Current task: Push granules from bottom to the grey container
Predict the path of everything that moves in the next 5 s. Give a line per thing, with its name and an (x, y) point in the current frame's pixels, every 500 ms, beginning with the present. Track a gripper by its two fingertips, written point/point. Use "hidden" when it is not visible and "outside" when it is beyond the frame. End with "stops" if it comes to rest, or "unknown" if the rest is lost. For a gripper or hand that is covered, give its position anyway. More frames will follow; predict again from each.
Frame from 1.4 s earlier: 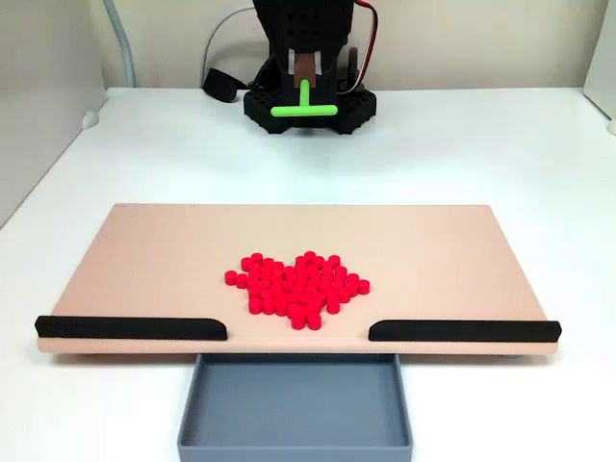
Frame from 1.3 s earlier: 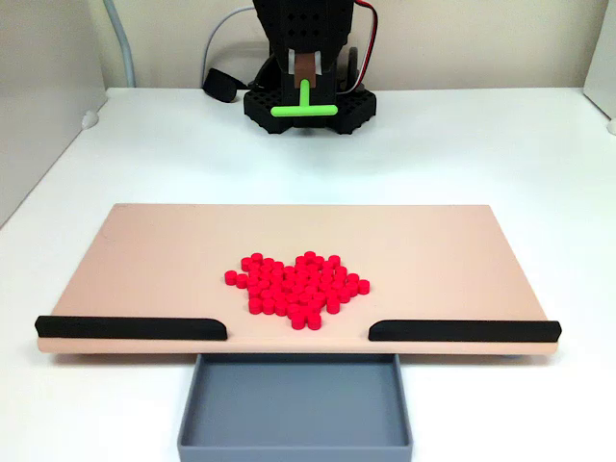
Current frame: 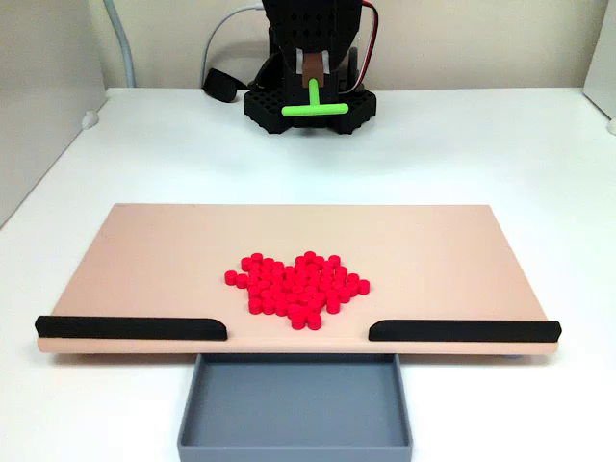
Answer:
green T-shaped pusher with brown handle: (314, 88) (314, 88) (314, 88) (312, 98) (303, 144) (302, 193) (306, 217) (308, 229) (307, 243) (305, 220) (302, 154)
single red granule: (298, 322) (298, 322) (298, 322) (298, 322) (298, 322) (298, 322) (298, 322) (298, 322) (298, 332) (331, 406) (349, 441)
black robot gripper: (299, 64)/(326, 64) (298, 64)/(325, 64) (298, 64)/(325, 64) (298, 75)/(324, 75) (291, 122)/(317, 122) (290, 168)/(317, 169) (294, 193)/(321, 193) (295, 205)/(321, 205) (294, 217)/(322, 217) (292, 193)/(321, 193) (288, 129)/(318, 130)

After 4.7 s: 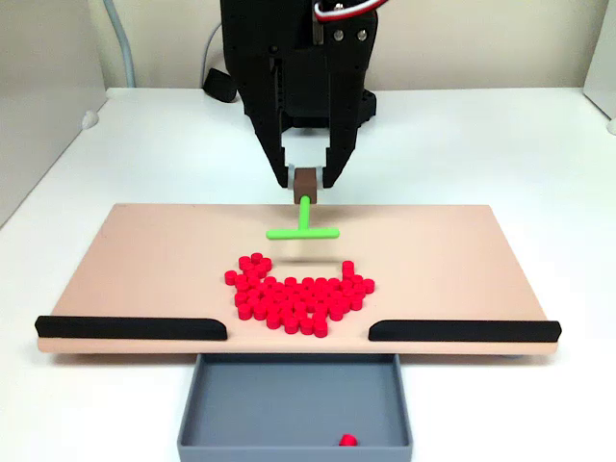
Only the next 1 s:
green T-shaped pusher with brown handle: (304, 207) (300, 119) (292, 98)
black robot gripper: (291, 179)/(321, 180) (287, 96)/(317, 97) (279, 77)/(309, 78)

